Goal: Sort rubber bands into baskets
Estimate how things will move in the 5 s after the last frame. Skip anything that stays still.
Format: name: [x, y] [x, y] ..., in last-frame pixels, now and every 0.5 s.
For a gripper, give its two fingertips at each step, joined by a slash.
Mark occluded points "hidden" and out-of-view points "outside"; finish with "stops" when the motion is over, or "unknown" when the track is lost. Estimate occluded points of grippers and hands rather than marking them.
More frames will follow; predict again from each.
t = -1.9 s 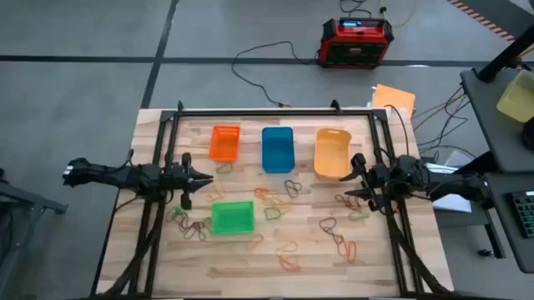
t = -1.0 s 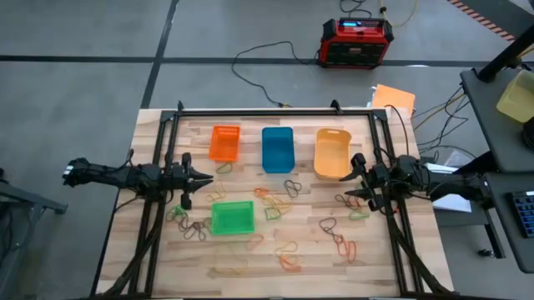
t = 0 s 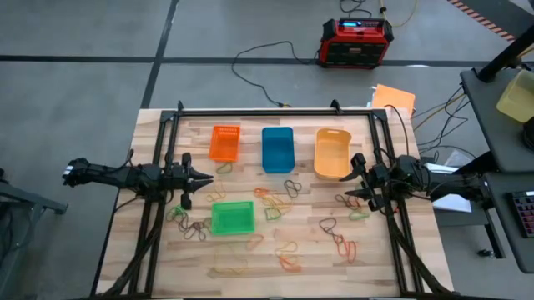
robot's left gripper: [213, 179]/[213, 181] [213, 179]/[213, 181] [213, 176]/[213, 178] [208, 164]/[209, 166] [212, 172]/[211, 174] [222, 177]/[222, 179] [228, 175]/[228, 177] [235, 192]/[235, 194] [239, 191]/[238, 193] [235, 188]/[235, 190] [228, 184]/[227, 186]
robot's right gripper: [341, 194]/[337, 184] [341, 194]/[337, 184] [344, 190]/[339, 180] [334, 182]/[331, 172] [319, 183]/[318, 174] [313, 193]/[312, 185] [306, 205]/[306, 196] [300, 209]/[298, 200] [289, 201]/[289, 192] [279, 205]/[280, 195] [273, 207]/[275, 197]

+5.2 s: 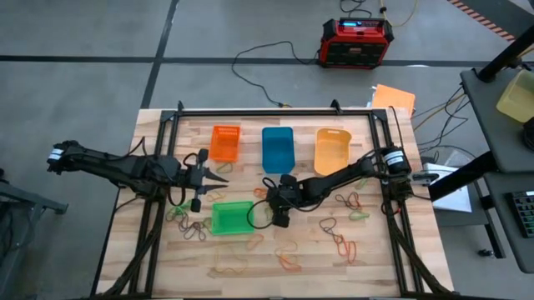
white rubber band: hidden hidden hidden [276, 197] [277, 190] [276, 177] [274, 173] [273, 181] stops
yellow rubber band: hidden hidden hidden [278, 203] [279, 202] [275, 196] stops
robot's left gripper: [229, 183]/[228, 185] [230, 183]/[230, 185] [233, 184]/[233, 186] [233, 184]/[233, 186] [233, 184]/[233, 186] [234, 184]/[233, 186] [234, 184]/[233, 186] [237, 184]/[236, 186] [253, 184]/[251, 199] [263, 185]/[261, 206] [269, 192]/[264, 213]
robot's right gripper: [272, 208]/[274, 198] [274, 204]/[274, 204] [272, 203]/[272, 203] [278, 197]/[278, 197] [280, 192]/[280, 192] [274, 166]/[274, 166] [271, 176]/[271, 176] [274, 172]/[274, 172] stops

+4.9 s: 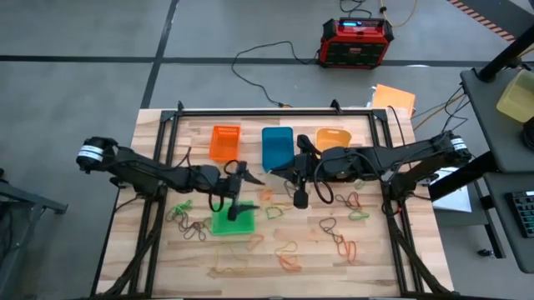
white rubber band: [270, 180] [270, 180] [270, 180] [275, 169] [280, 155] [280, 156] [280, 157] stops
yellow rubber band: [271, 197] [272, 198] [274, 199] [264, 210] [250, 223] [262, 224] [273, 225] [280, 226] stops
robot's left gripper: [266, 188]/[262, 209] [281, 196]/[277, 211] [279, 200]/[279, 200] [251, 228]/[251, 228] [250, 220]/[250, 220] [269, 213]/[268, 216] [265, 200]/[262, 213] [238, 178]/[238, 192] [230, 174]/[230, 187] [230, 174]/[231, 187] [234, 178]/[234, 191]
robot's right gripper: [272, 172]/[272, 172] [272, 172]/[272, 172] [272, 172]/[272, 172] [283, 146]/[283, 146] [288, 141]/[288, 141] [288, 141]/[288, 141] [290, 147]/[290, 147] [284, 139]/[284, 139] [282, 137]/[282, 136] [276, 146]/[280, 138] [277, 205]/[276, 196]

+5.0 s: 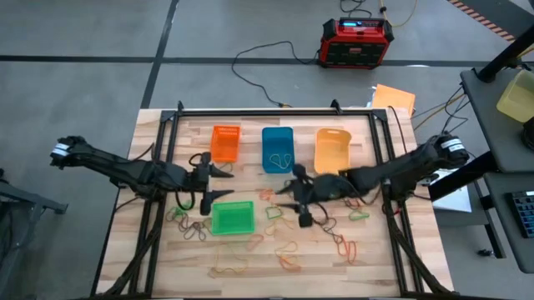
robot's left gripper: [234, 178]/[234, 191] [231, 184]/[233, 195] [208, 190]/[212, 201] [197, 216]/[199, 228] [183, 204]/[187, 214] [185, 203]/[189, 210] [187, 203]/[189, 207] [197, 202]/[197, 203] [202, 194]/[202, 194] [189, 193]/[189, 193] [188, 192]/[189, 194]
robot's right gripper: [277, 205]/[276, 196] [286, 211]/[286, 205] [300, 207]/[300, 203] [296, 206]/[296, 202] [293, 204]/[293, 200] stops

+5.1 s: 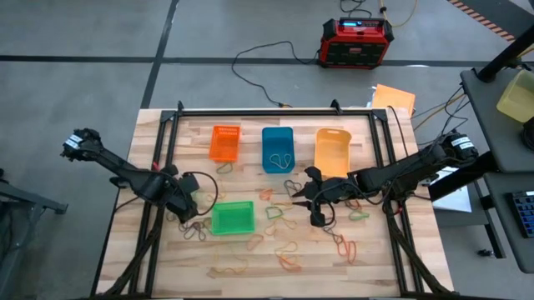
bright green rubber band: hidden [201, 199] hidden hidden hidden hidden hidden hidden hidden hidden [228, 186]
robot's left gripper: [188, 191]/[190, 195] [190, 189]/[194, 195] [189, 192]/[193, 197] [191, 195]/[191, 196] [197, 195]/[197, 195] [196, 197]/[197, 198] [190, 198]/[197, 203] [190, 201]/[193, 204] [190, 201]/[190, 201] [200, 198]/[200, 198] [222, 178]/[222, 178]

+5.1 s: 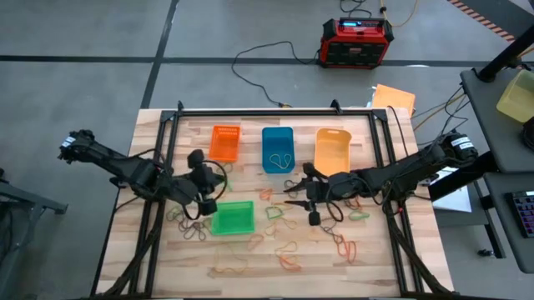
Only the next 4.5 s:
bright green rubber band: [228, 186] [249, 186] [257, 180] [258, 180] [270, 172] [289, 160] hidden hidden hidden hidden
robot's left gripper: [229, 178]/[229, 178] [249, 179]/[249, 179] [257, 176]/[257, 176] [257, 176]/[257, 176] [250, 168]/[253, 177] [232, 146]/[236, 158] [235, 150]/[237, 162] [232, 153]/[235, 165] [213, 174]/[215, 185] [196, 191]/[198, 201]
robot's right gripper: [283, 201]/[283, 193] [265, 204]/[265, 191] [255, 193]/[257, 181] [256, 185]/[256, 183] [260, 181]/[260, 181] [319, 144]/[319, 144] [331, 148]/[331, 148] [328, 150]/[334, 145] [312, 154]/[317, 148] [307, 164]/[311, 157]

